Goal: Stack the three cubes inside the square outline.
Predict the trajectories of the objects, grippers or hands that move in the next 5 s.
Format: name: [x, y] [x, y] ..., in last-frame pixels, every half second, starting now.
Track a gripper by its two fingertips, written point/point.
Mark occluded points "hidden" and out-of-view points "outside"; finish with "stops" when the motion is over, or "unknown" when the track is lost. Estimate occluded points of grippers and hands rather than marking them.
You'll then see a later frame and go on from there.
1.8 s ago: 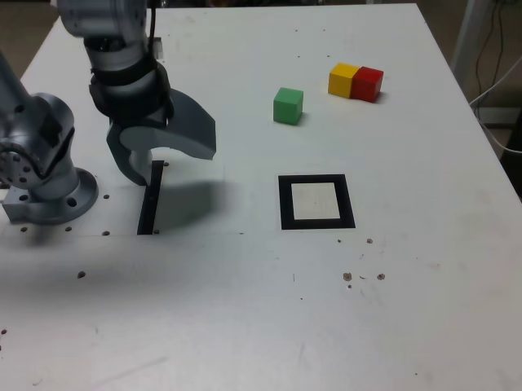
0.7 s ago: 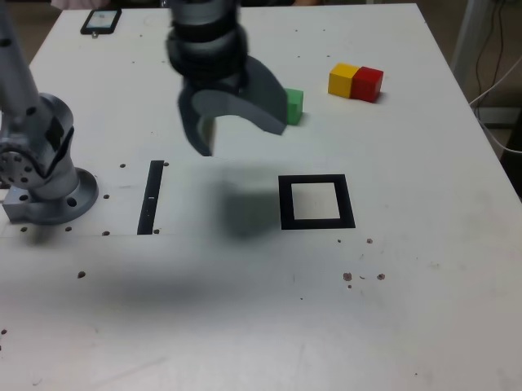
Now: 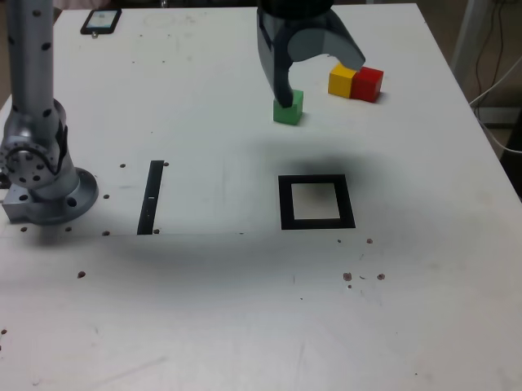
gripper: [355, 85]/[287, 96] [378, 47]/[318, 67] [416, 31]/[360, 55] [397, 32]/[353, 60] [411, 40]/[375, 71] [398, 40]/[371, 71] [392, 44]/[366, 74] [389, 57]/[365, 86] [394, 63]/[373, 91] [384, 76]/[369, 95] [377, 89]/[366, 101]

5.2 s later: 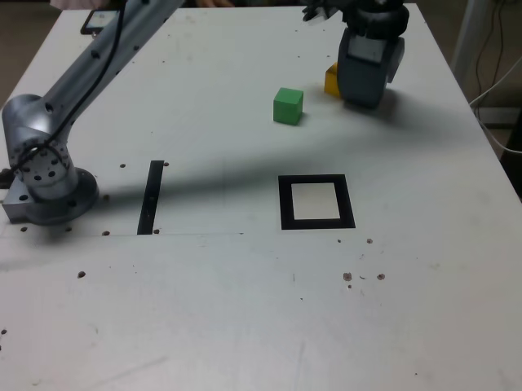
red cube: hidden hidden hidden [341, 96] [306, 136] [306, 168] [312, 179] [316, 186] stops
gripper: [375, 92]/[367, 101] [374, 94]/[369, 101] [376, 78]/[368, 85] [354, 95]/[341, 99] [310, 146]/[294, 146] [317, 183]/[300, 183] [327, 198]/[298, 197] [366, 196]/[295, 194] [367, 127]/[295, 120] [350, 78]/[289, 60] [367, 82]/[314, 60]

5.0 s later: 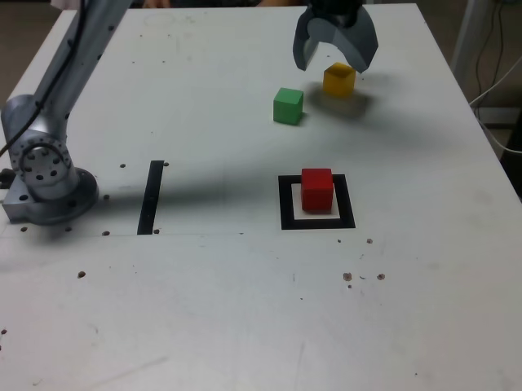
yellow cube: [339, 81] [338, 82] [337, 78] [336, 73] [328, 86] [312, 123] [295, 160] [301, 163] [308, 160] [308, 161] [313, 165]
gripper: [367, 82]/[314, 60] [358, 100]/[316, 82] [348, 90]/[327, 83] [343, 86]/[334, 84] [334, 67]/[327, 66] [286, 121]/[278, 119] [288, 168]/[278, 168] [305, 171]/[296, 171] [309, 167]/[298, 167] [318, 168]/[297, 169] [341, 170]/[302, 171]

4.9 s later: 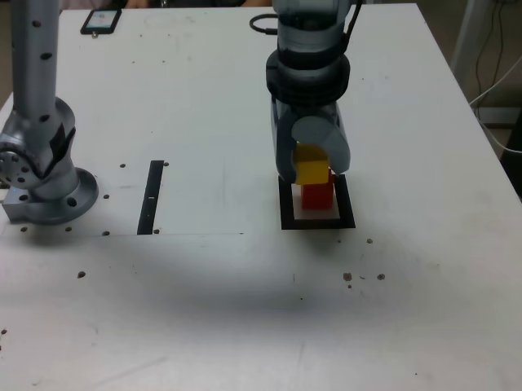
green cube: hidden [288, 106] [288, 106] [288, 106] [288, 106] [287, 106] [282, 104] [284, 104] [292, 77] [295, 95] [310, 119]
gripper: [338, 170]/[299, 171] [366, 169]/[299, 172] [362, 142]/[287, 147] [318, 77]/[253, 73] [313, 115]/[260, 96] [300, 121]/[266, 109] [283, 108]/[273, 105] [284, 109]/[284, 109] [288, 77]/[288, 77] [289, 93]/[289, 93] [294, 123]/[293, 123]

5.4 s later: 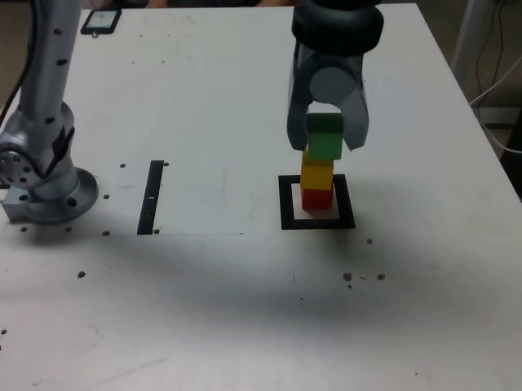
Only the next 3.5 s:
green cube: [325, 136] [321, 136] [315, 142] [318, 143] stops
gripper: [312, 139]/[311, 139] [316, 141]/[309, 140] [367, 156]/[296, 143] [372, 154]/[297, 141] [343, 114]/[257, 106] [260, 124]/[178, 114] [198, 165]/[125, 147] [204, 153]/[131, 140]

